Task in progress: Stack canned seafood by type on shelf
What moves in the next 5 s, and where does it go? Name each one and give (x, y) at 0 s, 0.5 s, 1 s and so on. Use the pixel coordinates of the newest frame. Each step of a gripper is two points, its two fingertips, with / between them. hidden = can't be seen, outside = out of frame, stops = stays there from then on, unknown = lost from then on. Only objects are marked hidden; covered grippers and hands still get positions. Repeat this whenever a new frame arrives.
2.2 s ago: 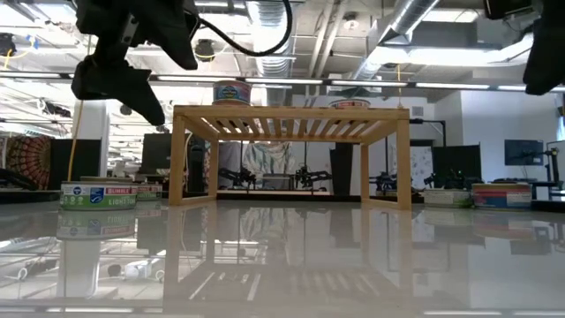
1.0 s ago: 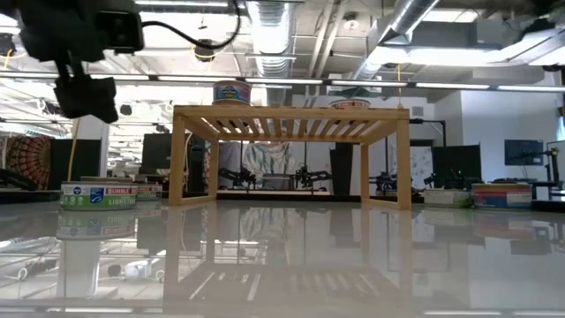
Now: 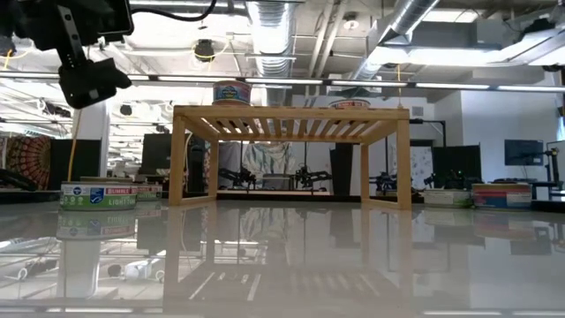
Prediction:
green Bumble Bee tuna can: hidden (476, 210) (412, 207) (412, 207) (412, 207) (412, 207) (412, 207) (412, 207) (400, 207) (370, 206) (343, 206)
robot's left gripper: (128, 78)/(112, 16) (132, 69)/(117, 4) (134, 68)/(123, 4) (146, 83)/(149, 26) (203, 92)/(216, 43) (278, 119)/(305, 75) (303, 149)/(339, 106) (315, 134)/(349, 89) (337, 169)/(377, 125) (340, 175)/(383, 130) (275, 171)/(319, 138)
robot's right gripper: outside (431, 180)/(451, 190) (293, 132)/(307, 144) (423, 70)/(436, 79) (497, 105)/(510, 115) (465, 147)/(475, 158) (456, 159)/(467, 171) (438, 144)/(458, 168) (437, 136)/(458, 164) (424, 177)/(448, 204) (370, 168)/(392, 200)

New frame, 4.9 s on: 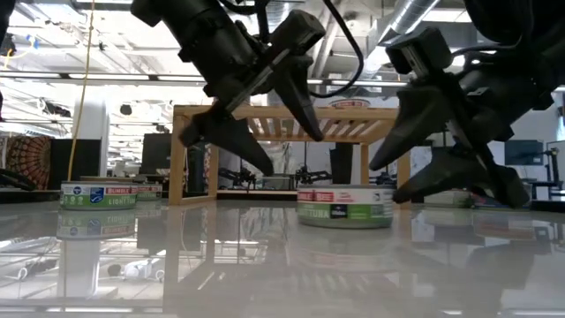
green Bumble Bee tuna can: (345, 206) (342, 206) (337, 205) (331, 205) (329, 205) (324, 204) (321, 204) stops
robot's left gripper: (273, 171)/(316, 141) (282, 172)/(326, 138) (283, 171)/(326, 138) (278, 174)/(321, 143) (271, 179)/(313, 150) (271, 179)/(313, 151) (261, 185)/(302, 160) (262, 185)/(303, 159) (263, 185)/(304, 158) (280, 176)/(321, 143) (262, 185)/(304, 159)
robot's right gripper: (372, 168)/(394, 200) (377, 185)/(394, 206) (362, 186)/(373, 199) (355, 154)/(364, 167) (381, 183)/(393, 199) (364, 201)/(375, 212) (357, 170)/(368, 183) (353, 180)/(363, 193) (346, 182)/(357, 194) stops

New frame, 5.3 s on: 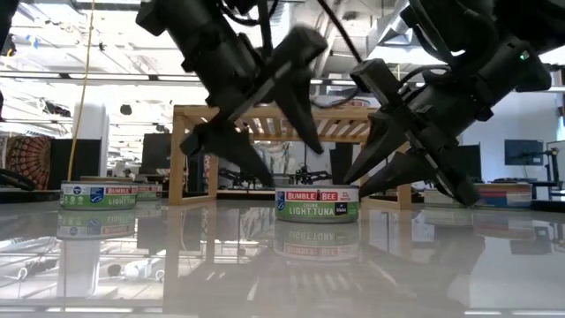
green Bumble Bee tuna can: (317, 204) (319, 204) (320, 204) (318, 204) (317, 203) (317, 202) (318, 202) (321, 198) (324, 193) (327, 188) (327, 187)
robot's left gripper: (272, 186)/(316, 157) (280, 187)/(325, 155) (282, 187)/(327, 155) (275, 191)/(320, 161) (265, 190)/(310, 158) (261, 215)/(308, 172) (264, 214)/(312, 170) (267, 213)/(314, 171) (268, 213)/(315, 171) (270, 211)/(317, 168) (281, 203)/(326, 157)
robot's right gripper: (346, 182)/(356, 195) (348, 184)/(359, 197) (349, 194)/(360, 206) (350, 196)/(361, 208) (354, 200)/(360, 207) (355, 201)/(362, 208) (361, 206)/(367, 213) (363, 208)/(370, 215) (363, 207)/(370, 213) (365, 206)/(368, 209) (362, 204)/(364, 206)

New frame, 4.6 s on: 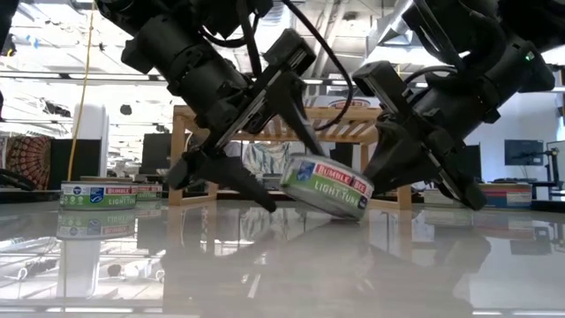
robot's left gripper: (278, 205)/(324, 160) (280, 204)/(326, 157) (285, 200)/(323, 163) (292, 194)/(323, 162) (295, 191)/(322, 163) (295, 191)/(322, 163) (295, 191)/(322, 163) (315, 167)/(338, 137) (312, 170)/(335, 141) (292, 190)/(313, 169) (293, 189)/(314, 169)
robot's right gripper: (365, 206)/(367, 209) (360, 201)/(362, 204) (357, 198)/(360, 201) (356, 197)/(359, 200) (355, 196)/(358, 199) (355, 196)/(358, 199) (353, 193)/(364, 205) (391, 159)/(407, 175) (407, 139)/(422, 155) (398, 166)/(414, 182) (398, 167)/(415, 183)

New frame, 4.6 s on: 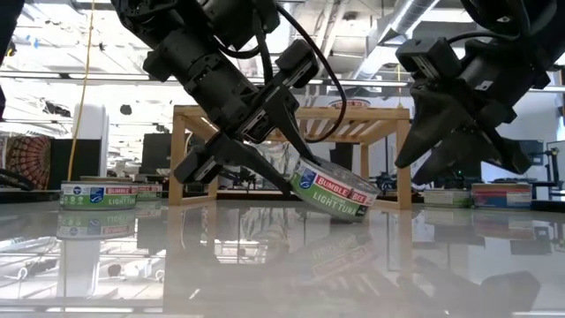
green Bumble Bee tuna can: (335, 189) (336, 189) (338, 187) (354, 164) (370, 123) (349, 93) (328, 62) (331, 64) (350, 87) stops
robot's left gripper: (294, 188)/(312, 170) (294, 189)/(313, 170) (303, 182)/(320, 163) (304, 180)/(322, 161) (345, 114)/(356, 90) (323, 56)/(330, 36) (307, 51)/(314, 37) (322, 67)/(329, 54) (334, 91)/(341, 79) (330, 94)/(339, 82) (331, 94)/(339, 81)
robot's right gripper: (398, 167)/(414, 183) (398, 166)/(414, 182) (400, 169)/(415, 184) (389, 212)/(406, 224) (458, 205)/(474, 210) (451, 205)/(468, 210) (441, 199)/(458, 207) (434, 195)/(451, 203) stops

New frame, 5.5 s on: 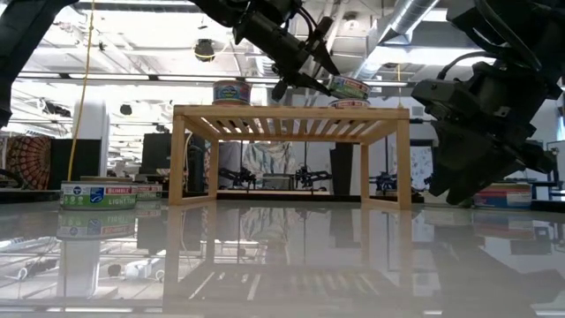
robot's left gripper: (332, 93)/(341, 81) (331, 95)/(342, 79) (333, 93)/(344, 76) (331, 95)/(342, 78) (329, 97)/(340, 81) (329, 96)/(340, 80) (333, 90)/(343, 74) (307, 82)/(320, 67) (245, 40)/(261, 28) (199, 62)/(209, 40) (162, 64)/(163, 40)
robot's right gripper: (432, 194)/(449, 202) (432, 194)/(449, 202) (432, 194)/(449, 202) (434, 194)/(450, 203) (434, 194)/(450, 203) (433, 194)/(450, 203) (435, 194)/(452, 203) (435, 193)/(452, 202) (445, 186)/(460, 196) (463, 159)/(473, 165) (430, 62)/(431, 62)

